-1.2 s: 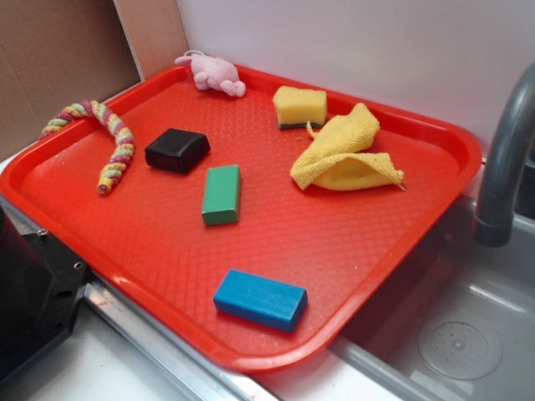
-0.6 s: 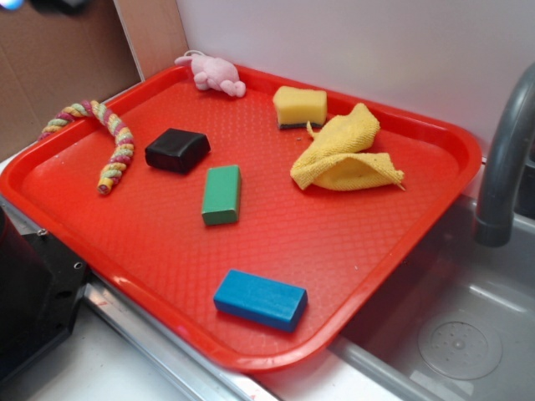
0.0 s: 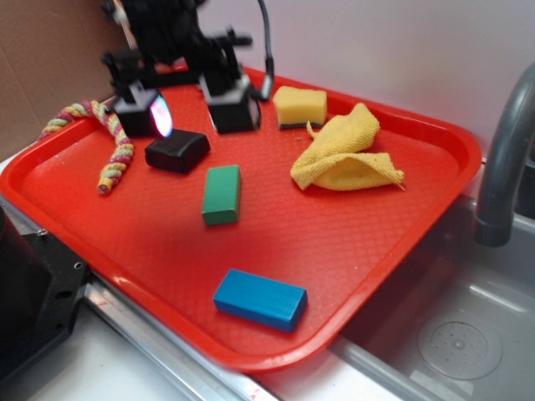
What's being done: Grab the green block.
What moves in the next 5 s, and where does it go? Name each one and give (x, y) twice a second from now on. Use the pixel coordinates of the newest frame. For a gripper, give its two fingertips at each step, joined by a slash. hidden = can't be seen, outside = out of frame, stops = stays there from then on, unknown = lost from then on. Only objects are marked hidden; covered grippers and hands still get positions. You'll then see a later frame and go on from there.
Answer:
green block: (222, 195) (222, 195) (225, 195) (229, 195) (231, 195) (231, 195) (231, 195) (223, 200) (223, 200) (218, 200) (199, 210)
robot's right gripper: (164, 140)/(236, 135) (163, 188)/(230, 188) (164, 218)/(229, 218) (181, 206)/(245, 211) (136, 100)/(204, 92) (182, 129)/(255, 114) (215, 173)/(283, 166) (165, 199)/(236, 191) (183, 203)/(251, 197) (190, 214)/(258, 209) (177, 231)/(237, 229)

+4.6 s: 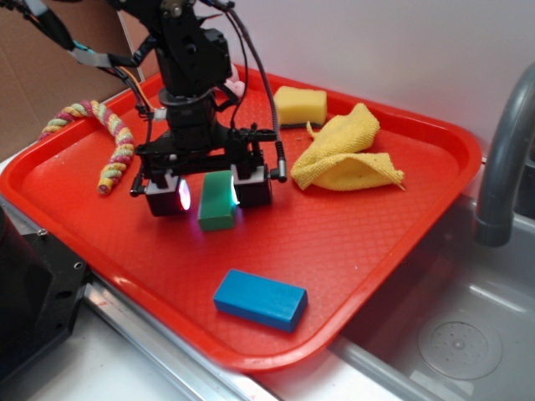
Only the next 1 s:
green block: (217, 200) (196, 200) (181, 152)
blue block: (261, 300) (260, 302) (256, 314)
robot's right gripper: (185, 219)/(254, 213) (176, 236)/(229, 236) (196, 236)/(238, 259)

